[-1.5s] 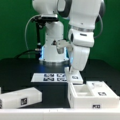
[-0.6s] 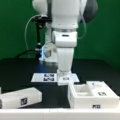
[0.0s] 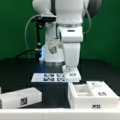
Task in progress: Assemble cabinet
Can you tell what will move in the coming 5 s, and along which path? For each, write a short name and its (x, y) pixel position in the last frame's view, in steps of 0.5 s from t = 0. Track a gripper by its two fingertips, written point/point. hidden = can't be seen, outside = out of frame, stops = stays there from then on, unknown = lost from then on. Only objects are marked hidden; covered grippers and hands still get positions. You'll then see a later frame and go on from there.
white cabinet door with handle: (71, 73) (72, 74) (73, 75) (75, 75) (76, 75) (75, 75) (74, 75) (74, 75) (75, 75) (74, 76) (74, 76)
gripper: (68, 70)/(68, 69) (69, 70)/(69, 69) (71, 72)/(70, 71) (71, 71)/(71, 71) (73, 72)/(72, 71) (73, 72)/(72, 71) (70, 71)/(70, 71) (72, 72)/(72, 71) (72, 72)/(72, 71) (72, 72)/(72, 71) (71, 72)/(70, 71)

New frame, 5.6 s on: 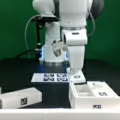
white cabinet door with handle: (76, 75) (77, 76) (76, 76) (76, 76) (77, 78) (79, 81) (80, 83) (81, 85) (83, 88) (84, 90) (84, 90)
gripper: (73, 72)/(73, 71) (74, 72)/(74, 71) (74, 72)/(73, 71) (73, 73)/(73, 72) (73, 75)/(72, 75) (74, 77)/(73, 76) (76, 80)/(76, 79) (77, 81)/(76, 80) (79, 85)/(78, 84) (80, 87)/(79, 86) (81, 88)/(78, 83)

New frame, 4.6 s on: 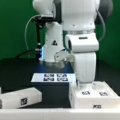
gripper: (80, 87)/(79, 86) (82, 85)/(79, 80) (79, 77)/(78, 70) (79, 77)/(78, 71) (69, 76)/(78, 72) (70, 70)/(90, 68) (64, 74)/(86, 72) (75, 81)/(97, 78) (73, 89)/(96, 86) (75, 94)/(97, 91) (80, 93)/(91, 92)

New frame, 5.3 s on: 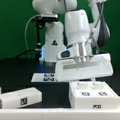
white cabinet door with handle: (83, 90) (83, 82) (83, 74) (83, 68) (82, 68) (81, 68) (81, 71) (82, 73) (82, 75) stops
white cabinet body: (93, 96) (93, 90) (92, 81) (91, 74) (90, 74) (90, 73) (90, 74) (91, 75) (91, 77) stops
gripper: (83, 93)/(89, 92) (85, 78)/(91, 77) (85, 73)/(91, 73) (88, 61)/(94, 60) (84, 54)/(91, 53) (85, 52)/(92, 52) (86, 50)/(93, 50) (83, 53)/(90, 53) (83, 54)/(90, 54) (85, 57)/(92, 56) (84, 54)/(91, 54)

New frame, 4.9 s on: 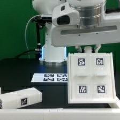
white cabinet door with handle: (82, 76) (80, 74) (78, 72) (77, 77) (80, 86) (84, 87) (85, 91) stops
white cabinet body: (91, 78) (90, 76) (89, 75) (86, 78) (89, 85) (93, 86) (95, 89) stops
gripper: (84, 55)/(92, 55) (85, 57)/(93, 56) (82, 53)/(90, 52) (82, 54)/(89, 54) (84, 61)/(92, 60) (89, 61)/(97, 61) (83, 62)/(102, 62) (75, 46)/(104, 45) (67, 43)/(96, 40) (48, 55)/(77, 52) (42, 59)/(71, 56)

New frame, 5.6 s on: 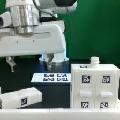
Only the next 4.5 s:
gripper: (18, 71)/(45, 70) (14, 79)/(35, 81) (7, 84)/(27, 86) (8, 89)/(25, 93) (12, 82)/(26, 85) (12, 80)/(25, 85) (6, 81)/(20, 86) (13, 83)/(24, 90) (11, 81)/(22, 91) (12, 83)/(23, 93)

